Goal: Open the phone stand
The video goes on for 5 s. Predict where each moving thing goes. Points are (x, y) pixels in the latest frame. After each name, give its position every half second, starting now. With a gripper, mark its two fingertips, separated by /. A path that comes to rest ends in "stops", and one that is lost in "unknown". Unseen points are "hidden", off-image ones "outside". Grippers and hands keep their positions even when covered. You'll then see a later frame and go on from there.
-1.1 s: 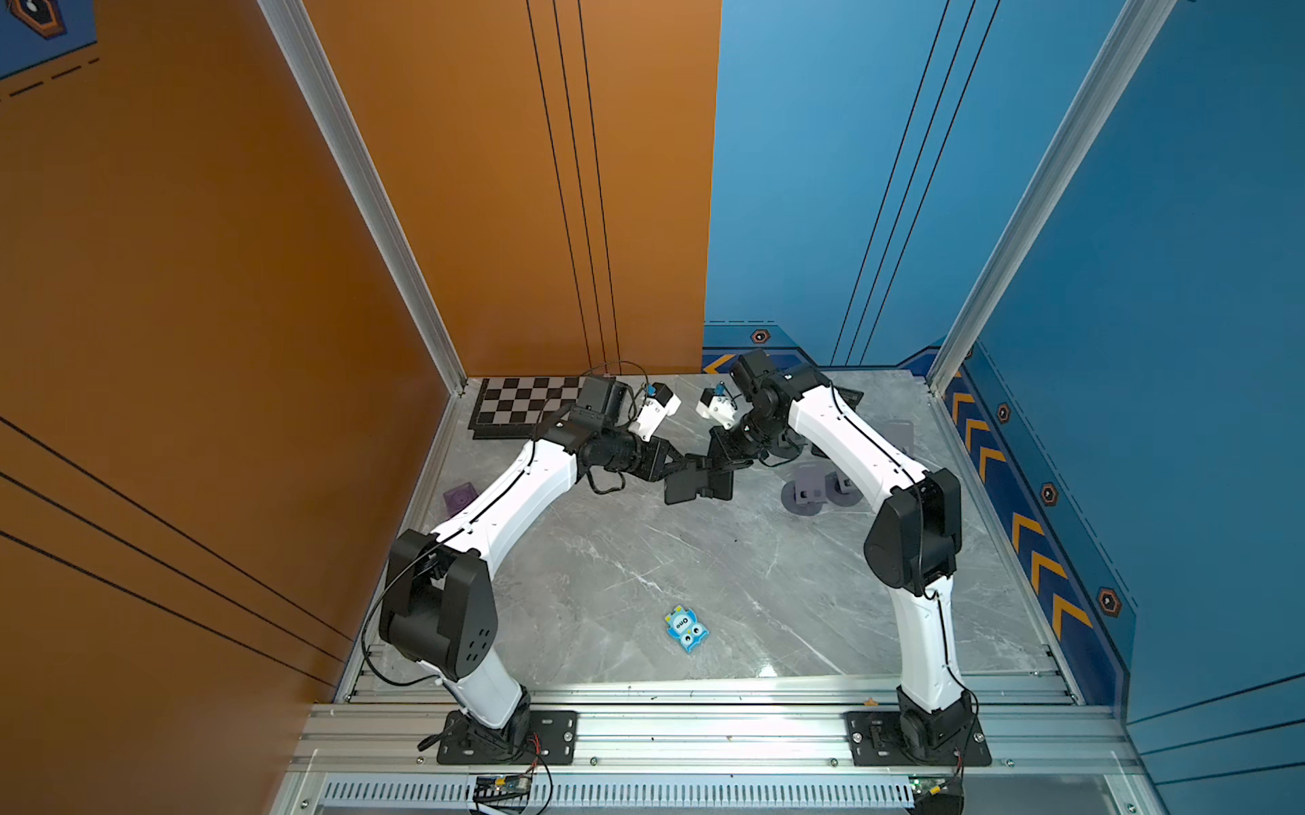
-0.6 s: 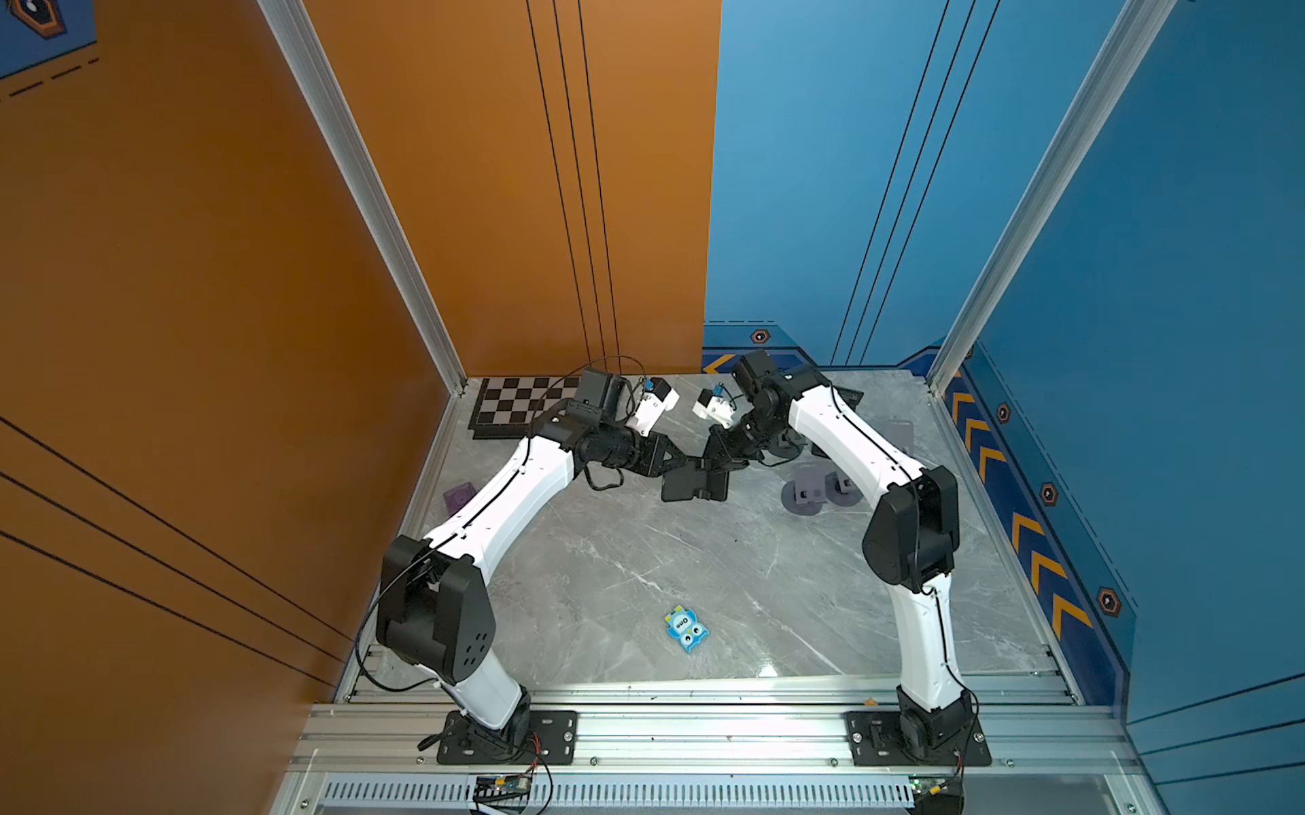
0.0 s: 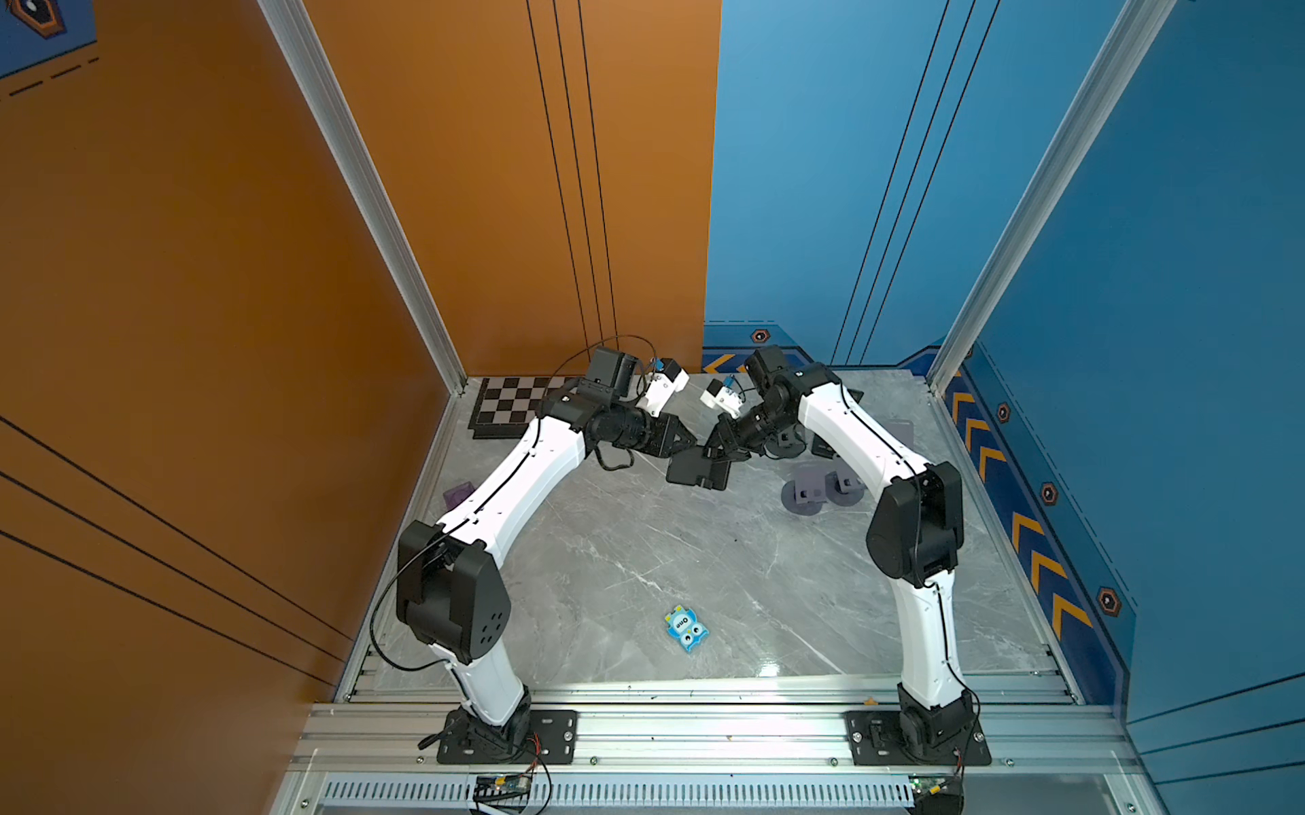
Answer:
black folding phone stand: (697, 467) (687, 454) (689, 426) (671, 409) (662, 404) stops
robot's left gripper: (693, 443)/(699, 445) (678, 424)/(714, 438) (626, 422)/(659, 422) (648, 417)/(668, 413) (641, 411)/(659, 405) (641, 412)/(657, 405) (649, 409)/(658, 405) (656, 400)/(657, 399) (654, 405)/(655, 404) (652, 411)/(653, 410) (634, 410)/(635, 410)
robot's right gripper: (697, 462)/(700, 463) (690, 450)/(693, 451) (696, 431)/(699, 433) (674, 415)/(676, 418) (668, 413)/(670, 417) (665, 420)/(667, 424) (660, 424)/(662, 427) (658, 418)/(660, 422) (654, 421)/(655, 424) (658, 428)/(660, 432) (671, 417)/(675, 424)

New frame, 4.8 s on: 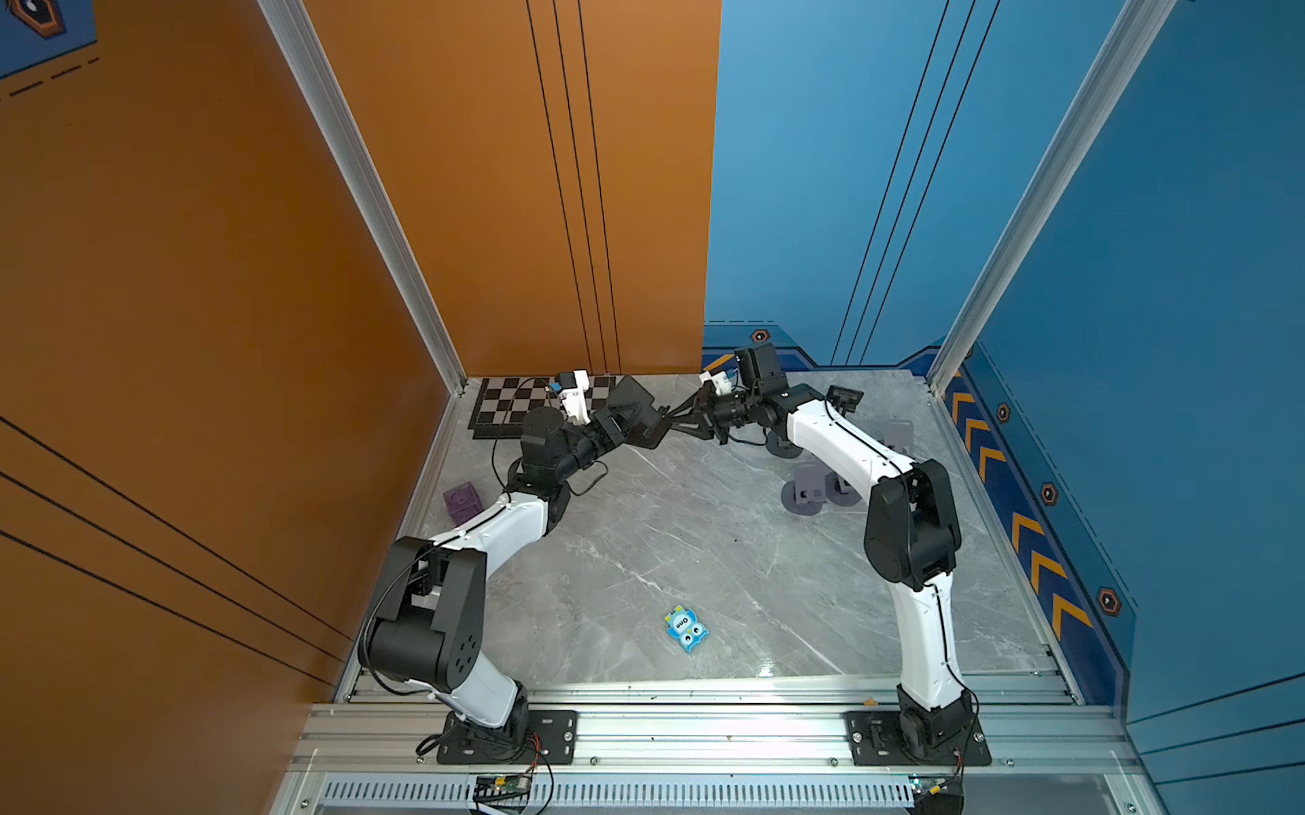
black folding phone stand: (638, 412) (679, 403) (720, 395) (729, 415) (738, 434) stops
robot's left gripper: (639, 408)/(640, 407) (642, 402)/(643, 402) (724, 388)/(725, 388) (754, 409)/(754, 408) (747, 421)/(748, 421) (737, 451)/(751, 444) (720, 425)/(742, 426) (598, 453)/(640, 454) (490, 514)/(542, 502) (489, 511)/(540, 501) (508, 495)/(557, 491)
robot's right gripper: (665, 419)/(669, 426) (704, 401)/(708, 408) (778, 370)/(789, 387) (806, 366)/(834, 400) (809, 371)/(838, 406) (809, 371)/(838, 406) (800, 373)/(831, 406) (802, 433)/(847, 449) (848, 491)/(900, 500) (857, 482)/(909, 491) (854, 494)/(905, 502)

